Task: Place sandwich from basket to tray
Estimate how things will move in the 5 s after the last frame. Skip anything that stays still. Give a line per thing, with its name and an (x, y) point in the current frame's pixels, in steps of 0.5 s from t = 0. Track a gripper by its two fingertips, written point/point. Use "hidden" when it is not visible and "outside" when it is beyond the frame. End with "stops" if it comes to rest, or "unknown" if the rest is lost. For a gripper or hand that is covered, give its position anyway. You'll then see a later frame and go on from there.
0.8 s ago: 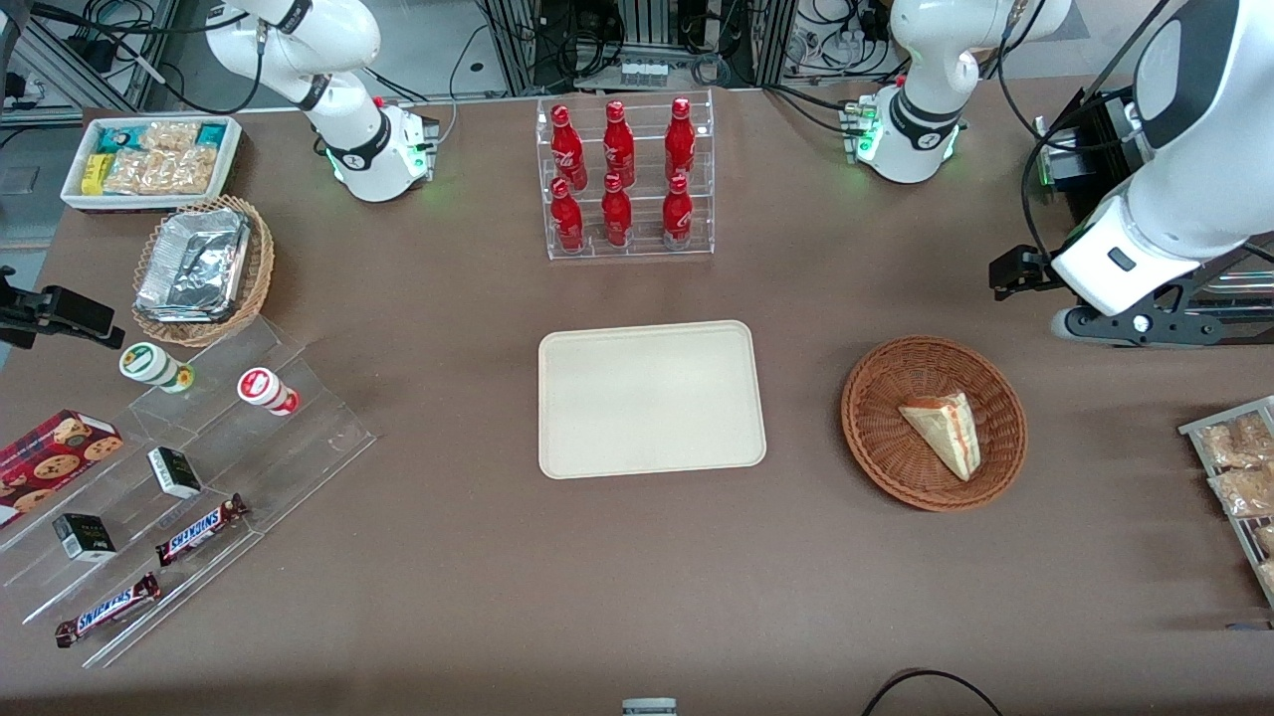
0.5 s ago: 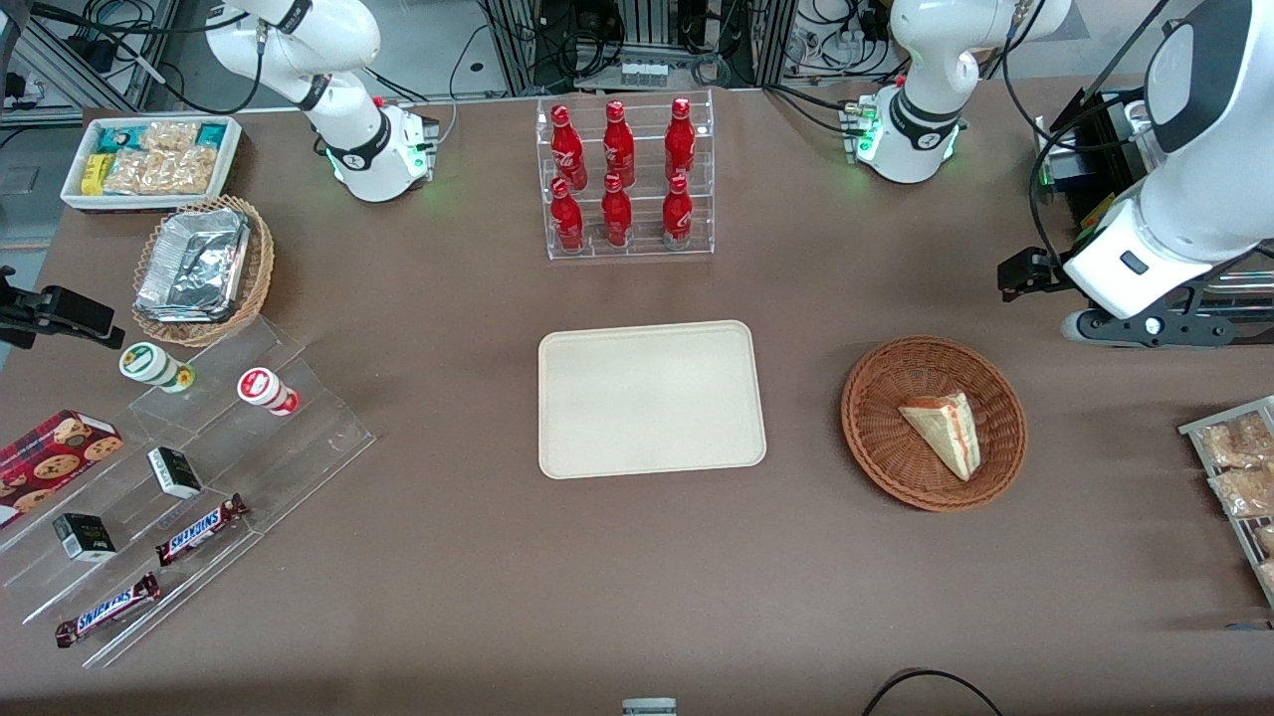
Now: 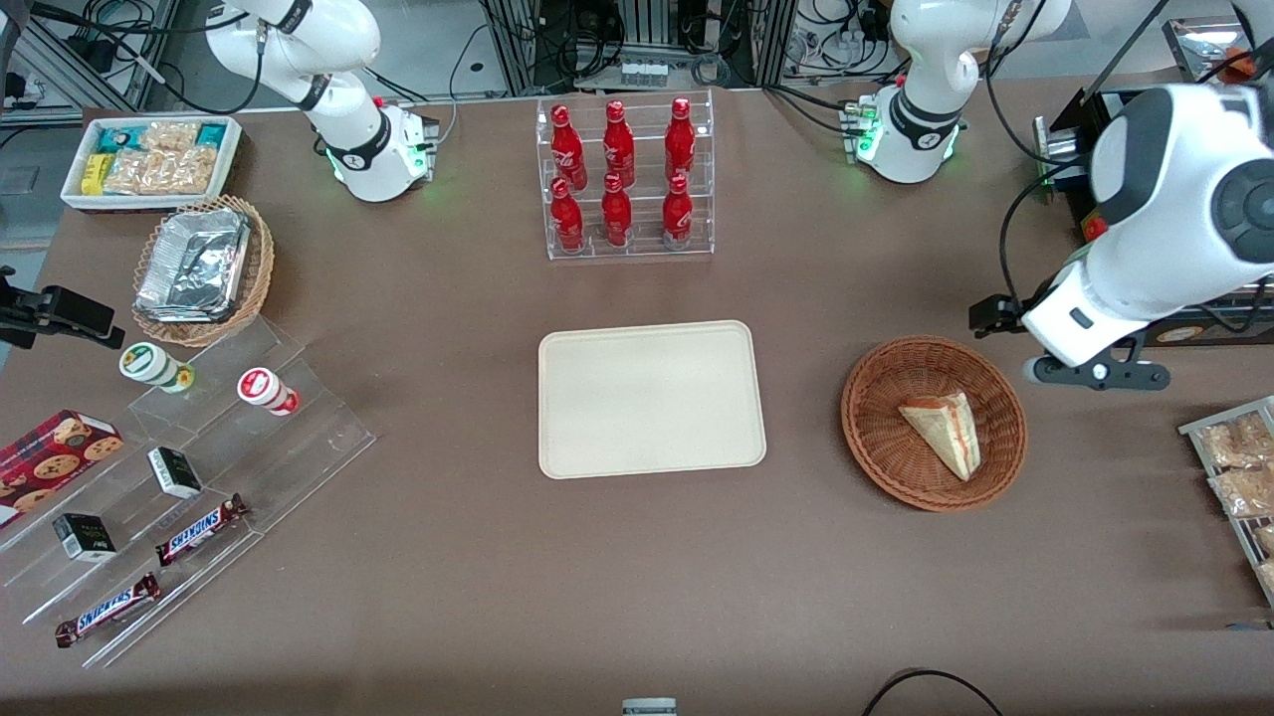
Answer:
triangular sandwich: (946, 432) (946, 432) (946, 432) (946, 432) (946, 432) (946, 433) (952, 422) (891, 390) (766, 377) (682, 389) (660, 398)
gripper: (979, 334)/(1052, 338) (965, 375)/(1029, 376) (959, 412)/(1010, 390) (949, 434)/(984, 395) (934, 432)/(969, 394) (932, 428)/(956, 401) (950, 416)/(960, 405) (895, 368)/(903, 363) (753, 333)/(762, 330) (663, 353)/(671, 350) (653, 373)/(661, 370)

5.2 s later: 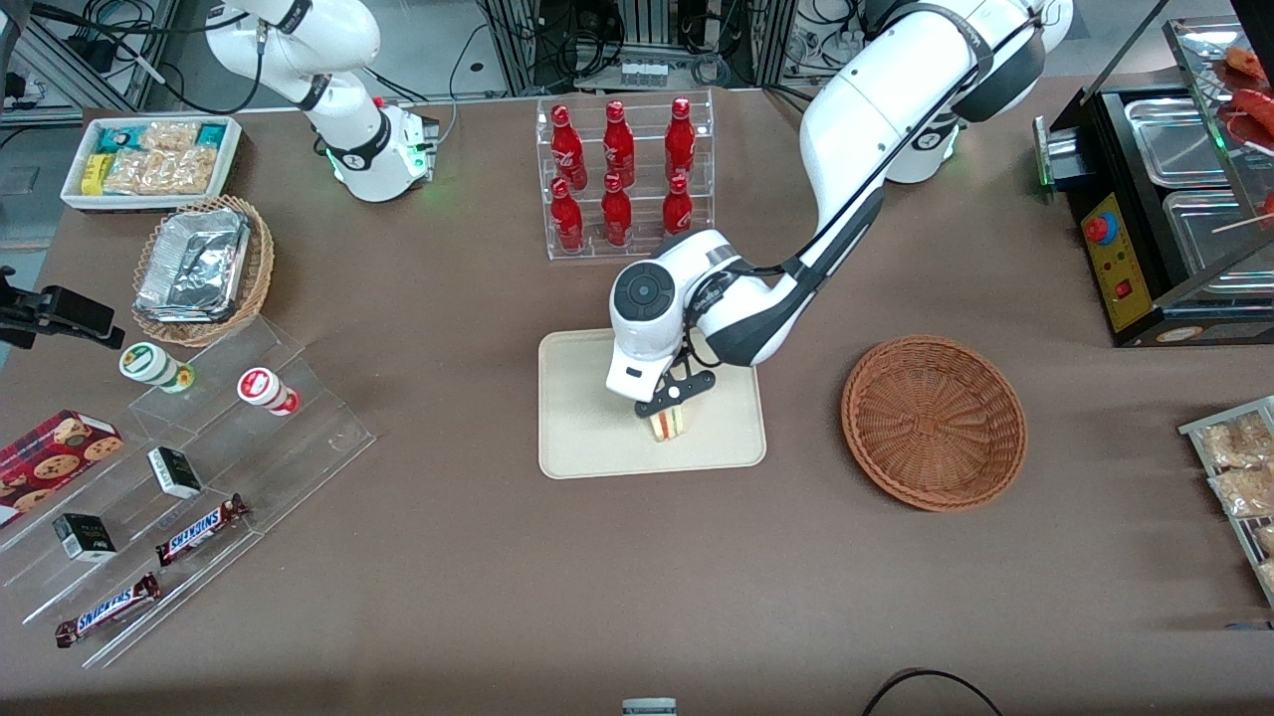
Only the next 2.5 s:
gripper: (651, 378)/(659, 375) (623, 385)/(654, 371) (650, 352)/(711, 334) (811, 360)/(879, 344) (863, 327)/(935, 320) (958, 278)/(1036, 279)

